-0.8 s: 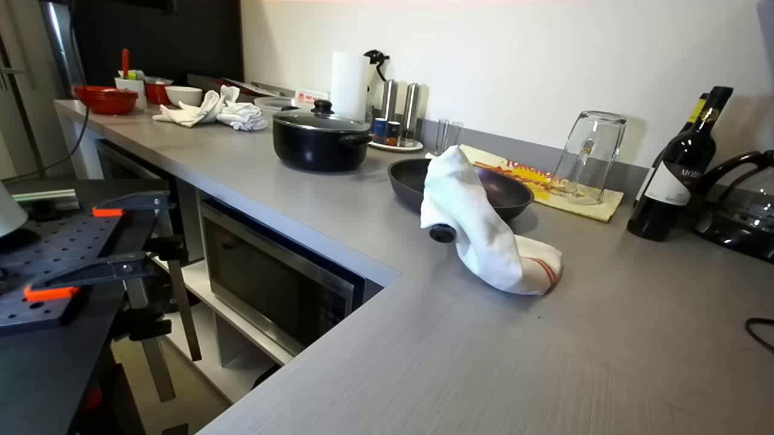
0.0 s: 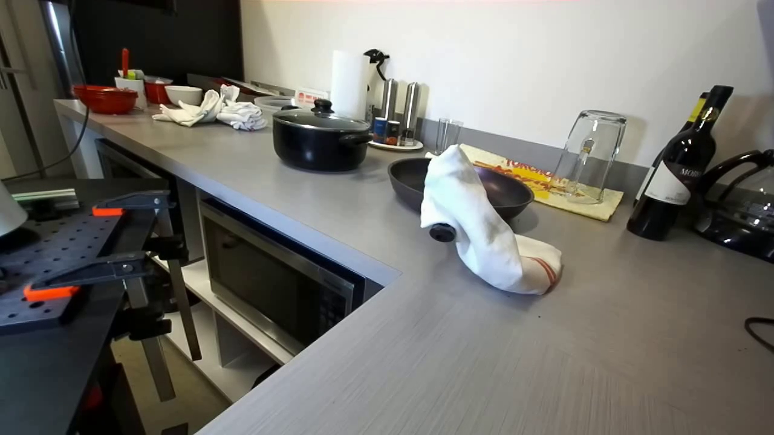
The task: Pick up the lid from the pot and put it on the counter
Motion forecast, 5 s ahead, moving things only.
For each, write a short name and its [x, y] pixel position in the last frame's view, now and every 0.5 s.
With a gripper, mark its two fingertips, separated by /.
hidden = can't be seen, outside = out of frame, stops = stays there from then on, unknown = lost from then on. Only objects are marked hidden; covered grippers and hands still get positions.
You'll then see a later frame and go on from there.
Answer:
gripper: outside outside [364, 35]/[336, 31] [372, 58]/[340, 54] [364, 79]/[332, 76] [352, 87]/[320, 84] [339, 92]/[308, 87] [336, 101]/[306, 94] [336, 110]/[310, 104] [333, 111]/[317, 107] [334, 103]/[318, 99]

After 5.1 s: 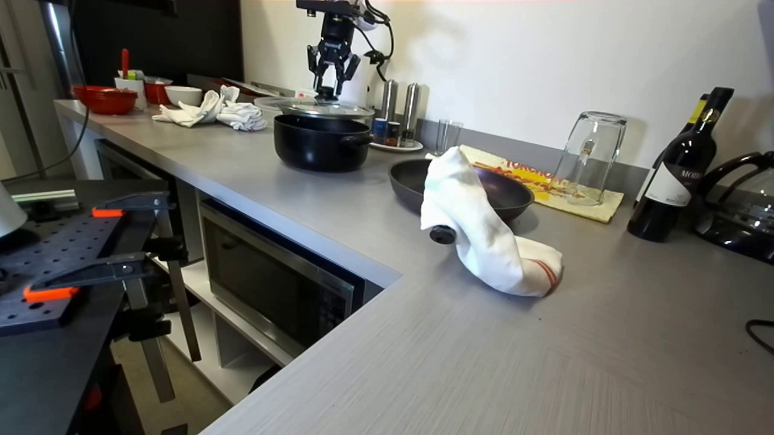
glass pot lid: [325, 106] [344, 95] [361, 98] [368, 111] [357, 128] [329, 147] [321, 169] [320, 187] [324, 198] [331, 200] [331, 201]
gripper: [335, 96]/[319, 93] [354, 81]/[337, 79] [373, 85]/[356, 83] [385, 95]/[368, 93] [366, 114]/[353, 110] [335, 132]/[324, 125] [330, 153]/[319, 146] [329, 174]/[318, 165] [334, 185]/[324, 176] [339, 187]/[329, 178] [345, 186]/[327, 171]

